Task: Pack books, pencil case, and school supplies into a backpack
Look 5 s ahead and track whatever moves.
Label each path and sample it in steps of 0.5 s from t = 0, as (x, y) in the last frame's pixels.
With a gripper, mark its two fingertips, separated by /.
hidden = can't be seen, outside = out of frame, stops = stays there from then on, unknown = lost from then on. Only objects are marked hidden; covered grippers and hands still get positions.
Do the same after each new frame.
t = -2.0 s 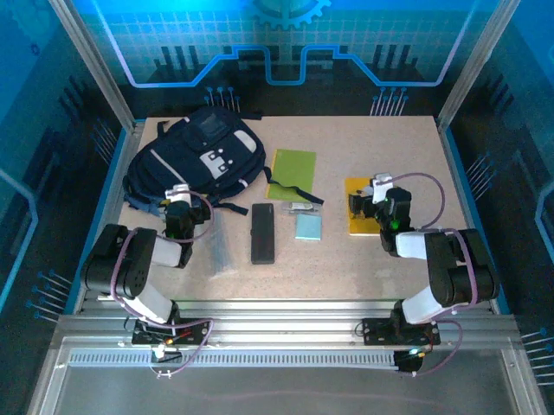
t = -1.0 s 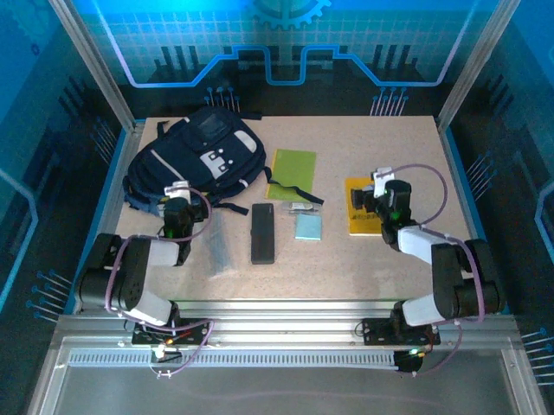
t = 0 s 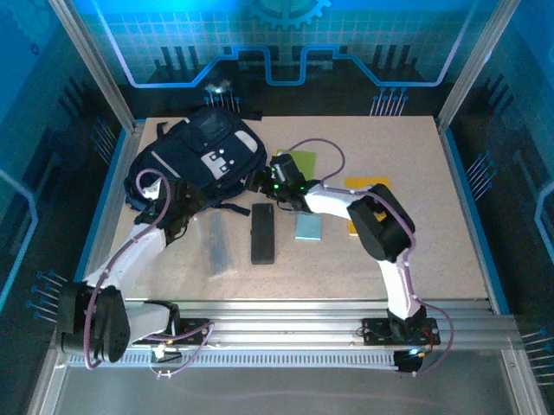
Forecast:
navy backpack: (196, 160) (218, 155) (240, 151) (272, 155) (268, 154) (268, 152) (270, 151) (270, 149) (270, 147) (275, 146) (278, 146)
left gripper: (201, 195)/(203, 201) (213, 188)/(216, 193) (226, 180)/(228, 185) (243, 176)/(245, 182) (254, 176)/(258, 182) (261, 175)/(265, 181) (264, 173)/(267, 179) (273, 172)/(276, 178) (283, 171)/(285, 177) (285, 170)/(287, 175) (288, 164)/(289, 169)
right gripper: (246, 177)/(248, 187) (262, 172)/(265, 180) (278, 167)/(281, 172) (303, 170)/(306, 175) (302, 164)/(305, 168) (300, 163)/(305, 172) (298, 167)/(306, 183) (292, 164)/(298, 177) (286, 161)/(291, 171) (292, 155)/(298, 163) (296, 151)/(300, 159)

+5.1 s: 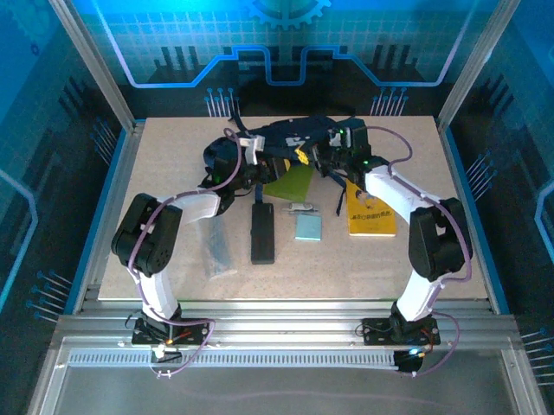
navy backpack: (279, 146) (279, 146) (281, 146) (283, 145) (285, 146) (285, 146) (285, 146) (289, 146) (296, 147) (302, 151) (313, 157)
left gripper: (288, 163)/(289, 168) (288, 162)/(289, 167) (284, 163)/(284, 168) (284, 166)/(284, 171) (299, 166)/(300, 171) (297, 163)/(298, 168) (292, 162)/(292, 166) (279, 167)/(279, 171) (260, 175)/(260, 179) (269, 182)/(269, 186) (308, 182)/(308, 187)
right gripper: (296, 150)/(300, 158) (298, 150)/(302, 158) (301, 152)/(305, 160) (306, 155)/(310, 163) (306, 154)/(310, 162) (306, 153)/(310, 161) (306, 154)/(310, 162) (310, 158)/(314, 164) (321, 161)/(325, 167) (324, 157)/(331, 168) (316, 177)/(333, 204)

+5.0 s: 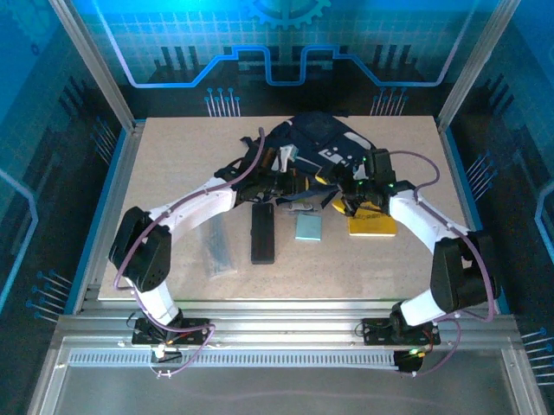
left gripper: (308, 182)/(308, 187) (291, 183)/(291, 187) (274, 183)/(274, 187) (263, 183)/(263, 187) (272, 182)/(272, 186) (295, 180)/(295, 184) (314, 180)/(314, 184) (315, 186)/(315, 190) (312, 193)/(312, 197) (299, 187)/(298, 191) (270, 179)/(269, 183)
right gripper: (316, 177)/(333, 204) (315, 175)/(333, 195) (315, 172)/(332, 186) (315, 170)/(333, 179) (320, 167)/(342, 182) (326, 178)/(352, 196) (320, 201)/(341, 223) (321, 202)/(336, 221) (324, 196)/(333, 211) (337, 184)/(341, 189) (334, 189)/(338, 195)

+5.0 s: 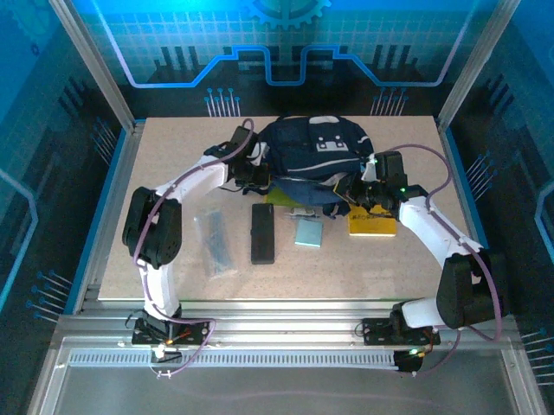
navy backpack: (313, 160) (297, 156) (239, 149) (213, 157) (216, 158) stops
yellow book: (370, 207) (370, 207) (370, 207) (370, 207) (370, 207) (369, 206) (366, 205) (363, 204) (358, 199) (351, 188) (338, 175)
left gripper: (270, 179)/(269, 183) (252, 172)/(252, 176) (207, 177)/(208, 182) (193, 176)/(194, 180) (253, 184)/(255, 189) (298, 190)/(299, 195) (319, 193)/(320, 198) (340, 195)/(341, 201) (344, 189)/(345, 195) (323, 168)/(325, 174) (318, 166)/(320, 174)
right gripper: (334, 189)/(338, 195) (319, 177)/(321, 182) (264, 155)/(266, 161) (244, 172)/(246, 178) (305, 172)/(306, 178) (344, 176)/(345, 181) (352, 184)/(353, 190) (360, 193)/(361, 198) (364, 195)/(366, 200) (364, 188)/(366, 192) (353, 176)/(355, 181)

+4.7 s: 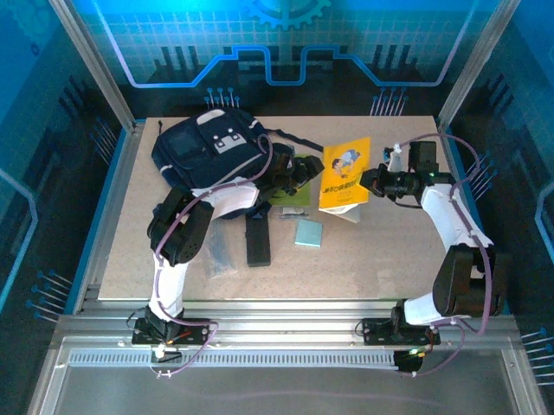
yellow book: (345, 177) (333, 174) (324, 173) (311, 155) (303, 156) (310, 159) (315, 167) (315, 173) (315, 175) stops
left gripper: (321, 163)/(323, 169) (316, 168)/(318, 177) (310, 164)/(311, 169) (300, 154)/(302, 159) (293, 158)/(295, 163) (275, 151)/(280, 160) (269, 150)/(272, 159) (267, 159)/(266, 167) (262, 164)/(260, 171) (259, 153)/(258, 159) (261, 163)/(259, 169)
right gripper: (360, 179)/(362, 183) (349, 175)/(351, 180) (334, 179)/(354, 196) (300, 182)/(314, 205) (305, 176)/(311, 188) (315, 172)/(318, 178) (323, 177)/(325, 181) (325, 182)/(327, 186) stops

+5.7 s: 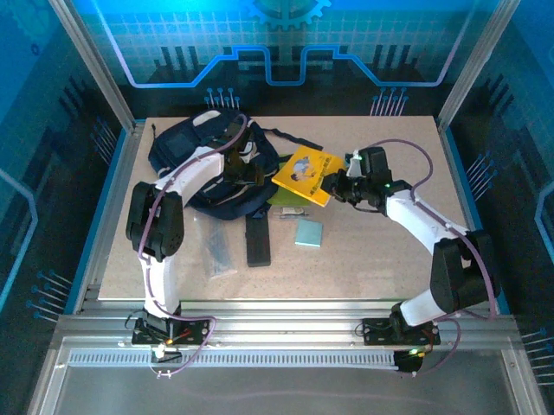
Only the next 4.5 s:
yellow book: (308, 176) (303, 176) (284, 178) (234, 163) (222, 163) hidden hidden hidden hidden hidden
left gripper: (264, 176)/(262, 183) (258, 168)/(258, 173) (251, 141)/(250, 146) (248, 129)/(247, 134) (241, 128)/(241, 133) (253, 139)/(253, 147) (265, 158)/(265, 166) (278, 197)/(277, 202) (279, 195)/(278, 201) (281, 192)/(280, 197)
right gripper: (321, 183)/(323, 188) (316, 184)/(318, 188) (298, 184)/(299, 188) (236, 169)/(238, 173) (225, 168)/(229, 176) (270, 172)/(279, 180) (305, 177)/(317, 184) (302, 184)/(305, 190) (298, 185)/(300, 190) (306, 190)/(308, 195)

